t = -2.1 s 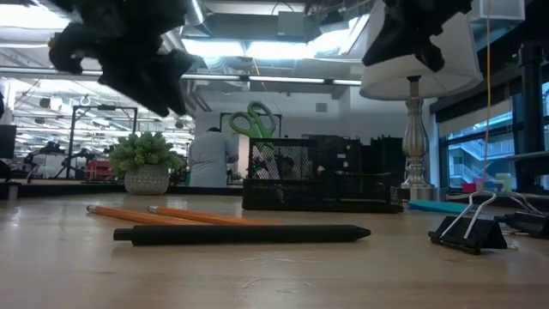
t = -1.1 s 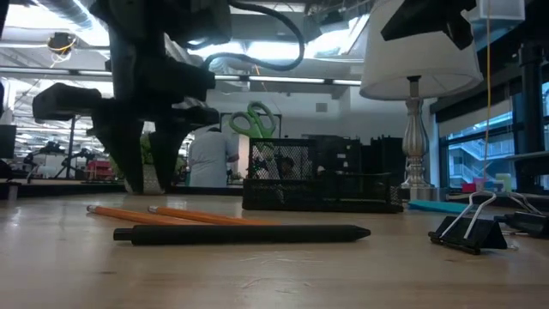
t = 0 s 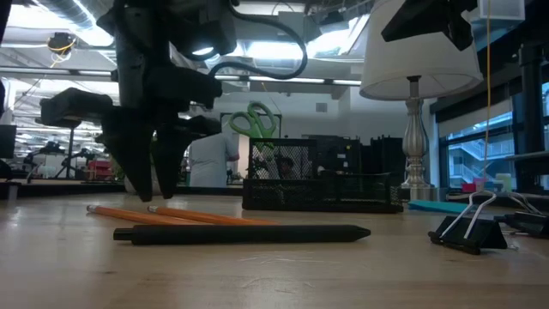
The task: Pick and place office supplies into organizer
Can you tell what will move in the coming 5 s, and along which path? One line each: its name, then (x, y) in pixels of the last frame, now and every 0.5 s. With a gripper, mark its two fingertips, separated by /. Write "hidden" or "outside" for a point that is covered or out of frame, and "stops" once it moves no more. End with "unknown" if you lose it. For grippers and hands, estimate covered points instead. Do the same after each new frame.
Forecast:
orange pencil: (214, 218) (214, 218) (214, 218) (225, 187) (244, 136) (257, 103) (259, 97) (262, 92) (259, 110) (260, 134) (269, 146)
robot's left gripper: (167, 197)/(150, 199) (159, 211)/(139, 213) (155, 220)/(143, 222) (152, 221)/(150, 221) (165, 173)/(164, 173) (210, 81)/(210, 82) (230, 62)/(229, 63) (227, 63)/(226, 64) (232, 79)/(231, 80) (237, 101)/(236, 102) (248, 105)/(245, 107)

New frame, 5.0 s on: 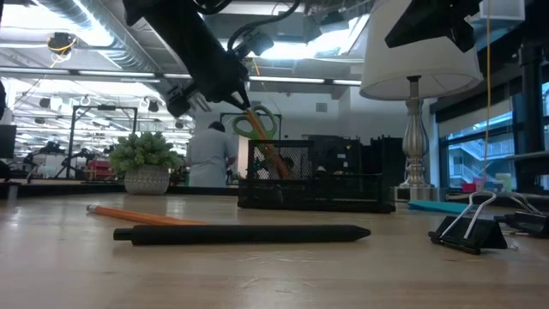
orange pencil: (153, 219) (153, 219) (153, 219) (153, 219) (153, 219) (153, 219) (153, 219) (153, 219) (153, 219) (153, 219) (189, 178)
robot's left gripper: (248, 105)/(245, 107) (250, 104)/(244, 109) (240, 63)/(235, 73) (163, 48)/(150, 45) (109, 119)/(89, 118) (103, 176)/(82, 178) (111, 182)/(91, 184) (107, 195)/(87, 197) (102, 215)/(82, 219) (102, 216)/(84, 219) (93, 217)/(91, 218)

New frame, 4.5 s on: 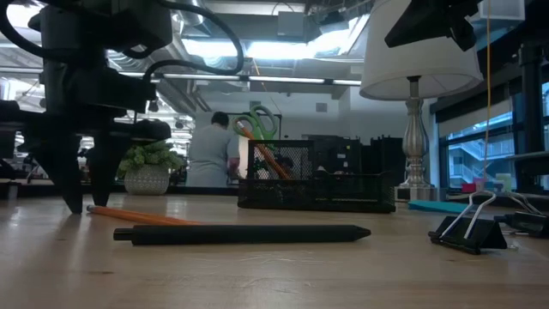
orange pencil: (153, 219) (189, 178) (226, 137) (254, 106) (253, 112) (261, 119) (261, 145) (265, 149) stops
robot's left gripper: (102, 216)/(84, 219) (93, 217)/(91, 218) (153, 156)/(152, 156) (208, 88)/(208, 88) (216, 86)/(215, 86) (223, 91)/(223, 92) (235, 113)/(234, 114) (239, 114)/(234, 119) (237, 85)/(230, 95) (233, 14)/(232, 19) outside

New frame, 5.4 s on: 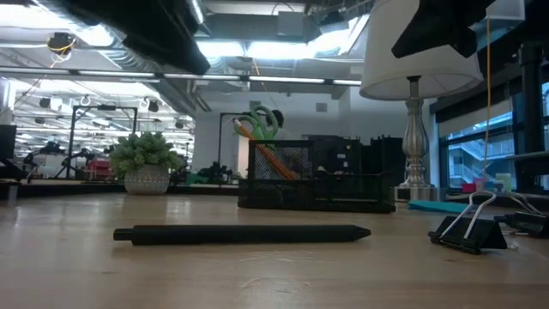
black pen: (242, 234) (242, 234) (242, 234) (242, 234) (251, 235) (261, 236) (265, 233) (254, 224) stops
robot's left gripper: (206, 71)/(184, 50) (168, 135)/(141, 121) (177, 179)/(161, 179) (167, 205)/(154, 209) (148, 247)/(130, 260) (146, 252)/(138, 258) (144, 250)/(141, 251) (155, 180)/(155, 180) (192, 150)/(191, 150) (204, 160)/(200, 155) (193, 196)/(189, 193)
robot's right gripper: (393, 54)/(395, 57) (395, 55)/(396, 58) (395, 55)/(396, 58) (397, 58)/(398, 60) (398, 59)/(399, 61) (399, 60)/(400, 62) (399, 61)/(400, 63) (400, 61)/(401, 63) (400, 62)/(401, 63) (400, 62)/(401, 64) (403, 65)/(404, 67)

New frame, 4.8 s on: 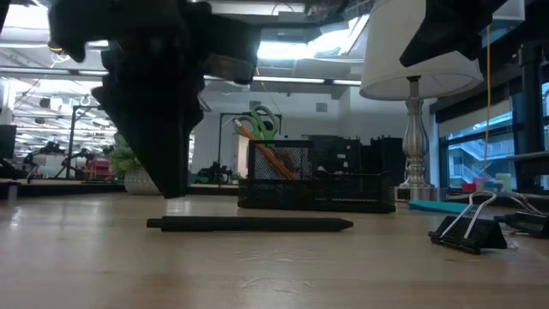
black pen: (250, 224) (250, 224) (250, 226) (245, 227) (260, 238) (262, 237) (264, 237) (284, 232) stops
robot's left gripper: (182, 193)/(177, 194) (185, 226)/(179, 228) (186, 231)/(181, 231) (179, 233)/(171, 232) (182, 232)/(174, 226) (198, 243)/(193, 237) (174, 259)/(170, 259) (189, 250)/(184, 254) (203, 234)/(198, 236) (202, 236)/(192, 238) (185, 259)/(179, 262)

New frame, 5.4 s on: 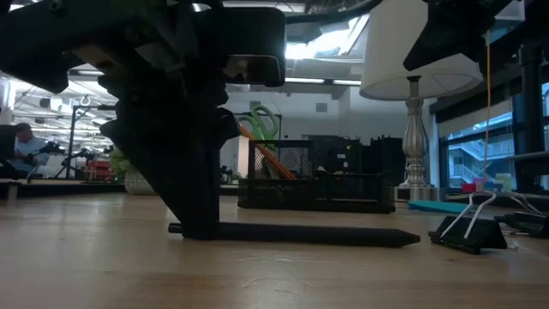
black pen: (294, 233) (279, 228) (264, 223) (279, 158) (279, 49) (278, 73) (273, 104) (273, 125) (272, 141) (272, 151) (272, 152)
robot's left gripper: (188, 259)/(183, 262) (191, 218)/(187, 220) (189, 209)/(187, 210) (195, 154)/(193, 154) (233, 59)/(232, 60) (246, 64)/(244, 65) (245, 83)/(243, 84) (248, 112)/(247, 113) (246, 116)/(246, 116) (247, 116)/(246, 117) (249, 65)/(249, 65)

